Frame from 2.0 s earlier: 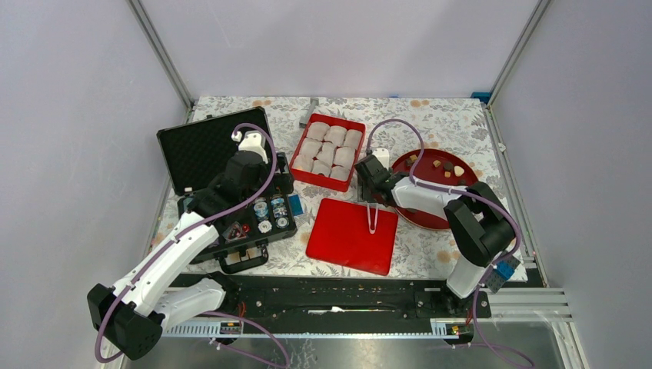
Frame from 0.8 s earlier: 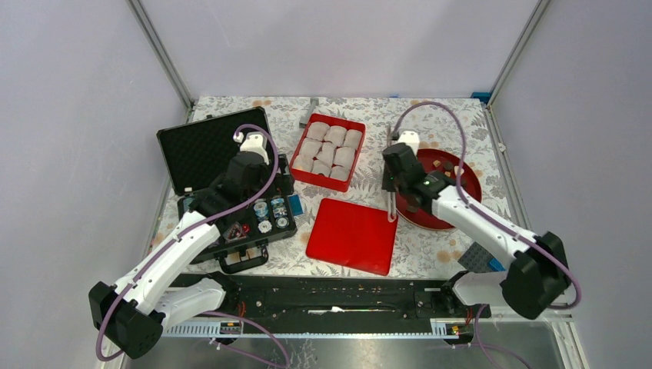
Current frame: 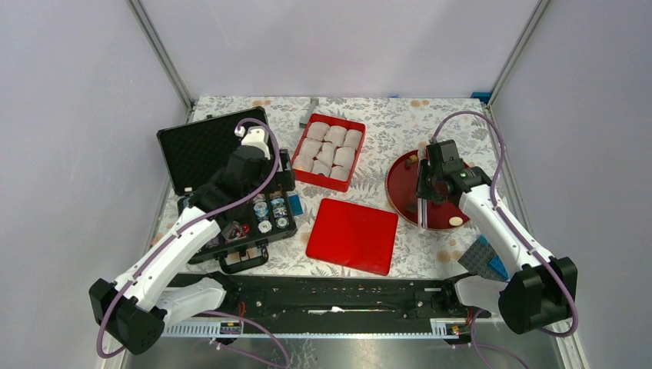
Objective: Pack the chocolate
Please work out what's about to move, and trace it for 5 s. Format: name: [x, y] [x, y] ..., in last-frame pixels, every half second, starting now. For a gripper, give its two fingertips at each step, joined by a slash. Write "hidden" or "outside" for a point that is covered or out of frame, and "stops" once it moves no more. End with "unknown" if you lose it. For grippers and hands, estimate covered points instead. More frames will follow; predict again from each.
metal tongs: [423, 186] [421, 194] [418, 194] [416, 192] [418, 191] [420, 189] [422, 185] [421, 180] [417, 179] [416, 179] [422, 171]
robot's left gripper: [263, 176]/[294, 174] [271, 162]/[302, 165] [265, 152]/[295, 153] [270, 151]/[299, 154] [272, 143]/[302, 143] [280, 147]/[308, 145] [279, 142]/[308, 140] stops

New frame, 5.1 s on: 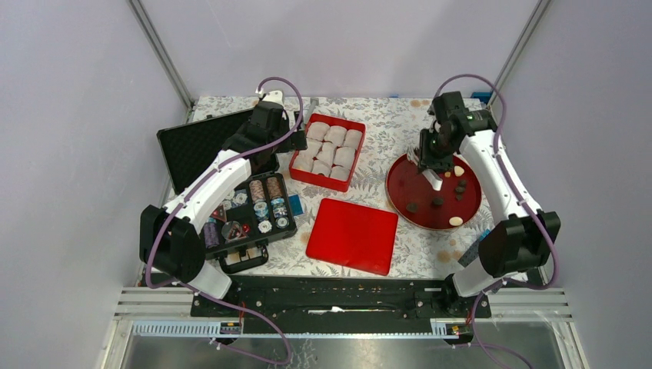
metal tongs: [424, 169] [391, 168] [363, 169] [361, 177] [359, 179] [375, 175] [421, 162] [422, 179] stops
dark chocolate piece: [412, 156] [372, 154] [340, 155] [337, 166] [335, 172] stops
robot's right gripper: [417, 173]/[426, 174] [374, 167]/[383, 166] [356, 176]/[364, 176] [354, 181]/[362, 180] [355, 186]/[364, 185] [358, 183]/[364, 183] [415, 166]/[422, 167] [415, 187]/[426, 188] [416, 187]/[428, 187] [416, 183]/[429, 183] [417, 181]/[426, 181]

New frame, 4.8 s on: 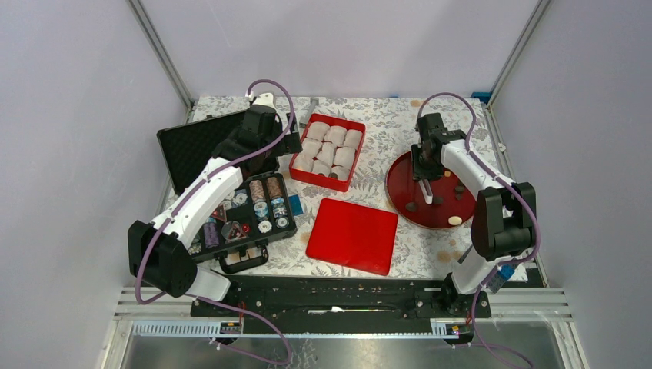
metal tongs: [421, 176] [424, 175] [400, 147] [353, 149] [335, 149] [332, 151] [340, 149] [380, 148] [445, 167] [441, 169] [439, 170]
caramel chocolate piece: hidden hidden [378, 117] [333, 133] [317, 134] [315, 141] [314, 146] stops
robot's left gripper: [269, 145]/[299, 141] [268, 145]/[298, 140] [263, 144]/[293, 138] [248, 148]/[277, 139] [251, 153]/[280, 146] [252, 155]/[282, 148] [254, 156]/[283, 150] [257, 152]/[286, 146] [264, 153]/[292, 147] stops
robot's right gripper: [417, 181]/[426, 181] [419, 182]/[427, 182] [400, 149]/[409, 149] [344, 155]/[352, 153] [331, 154]/[339, 152] [328, 158]/[337, 156] [327, 154]/[333, 153] [391, 151]/[397, 151] [436, 175]/[445, 177] [431, 175]/[444, 178] [429, 177]/[442, 181]

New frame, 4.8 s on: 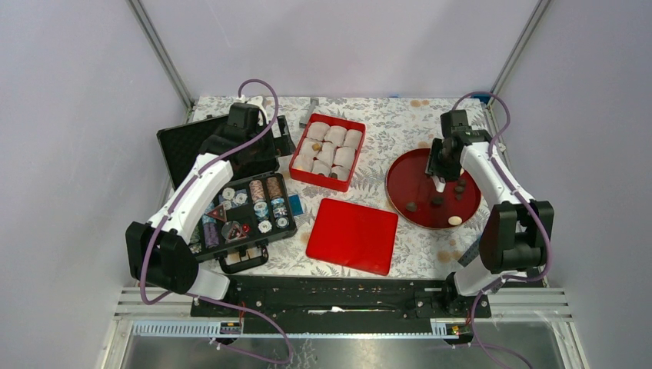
metal tongs: [439, 169] [438, 171] [435, 164] [384, 159] [346, 159] [342, 162] [350, 158] [414, 167] [453, 175] [453, 178] [450, 181]
caramel chocolate piece: hidden hidden hidden [332, 145] [328, 145] [324, 152] [322, 156] stops
robot's right gripper: [430, 176]/[442, 180] [430, 177]/[440, 179] [433, 176]/[440, 177] [369, 152]/[377, 151] [343, 166]/[350, 164] [338, 169]/[347, 167] [345, 162]/[349, 162] [438, 162]/[444, 164] [444, 182]/[454, 187] stops

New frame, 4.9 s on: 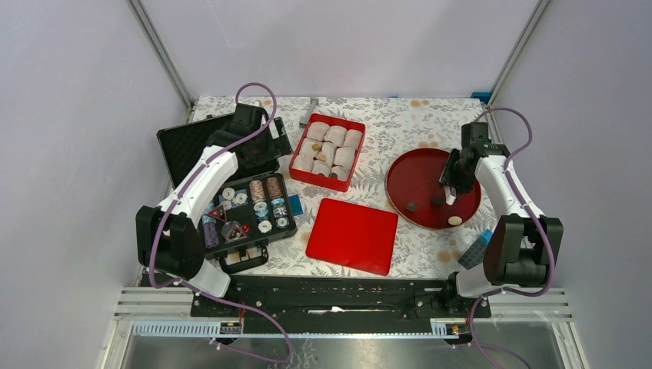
metal tongs: [450, 180] [449, 182] [447, 184] [447, 184] [445, 183] [444, 180] [423, 164] [387, 153] [360, 160] stops
brown chocolate piece: hidden hidden hidden [442, 168] [440, 168] [436, 163] [409, 143] [367, 133] [341, 147] [342, 149] [343, 157]
robot's right gripper: [442, 186]/[453, 191] [441, 187]/[453, 191] [440, 187]/[450, 191] [438, 188]/[448, 191] [438, 188]/[448, 192] [437, 180]/[446, 183] [430, 173]/[440, 176] [369, 158]/[379, 158] [356, 165]/[366, 165] stops

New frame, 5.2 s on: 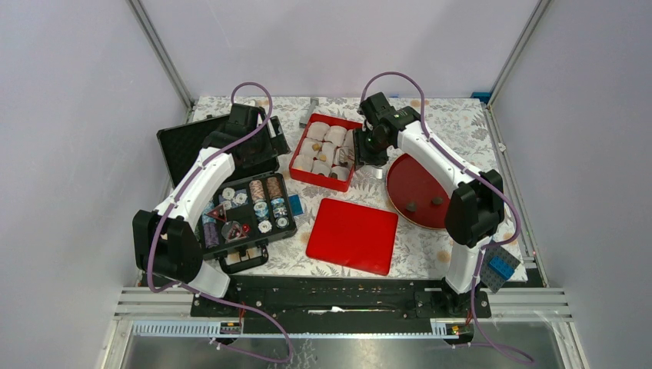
metal tongs: [360, 164] [369, 155] [401, 161] [450, 177] [449, 180] [447, 182] [448, 183] [445, 174] [424, 155] [369, 131] [354, 133]
small square caramel chocolate: hidden hidden hidden [439, 175] [439, 175] [439, 175] hidden hidden [414, 141] [353, 119] [341, 122]
robot's right gripper: [355, 169]/[366, 169] [359, 167]/[364, 167] [428, 154]/[433, 156] [444, 186]/[454, 190] [439, 186]/[450, 190] [439, 187]/[449, 190] [442, 191]/[450, 193] [444, 182]/[452, 185] [403, 145]/[411, 147] [358, 138]/[367, 138] [349, 140]/[357, 140]

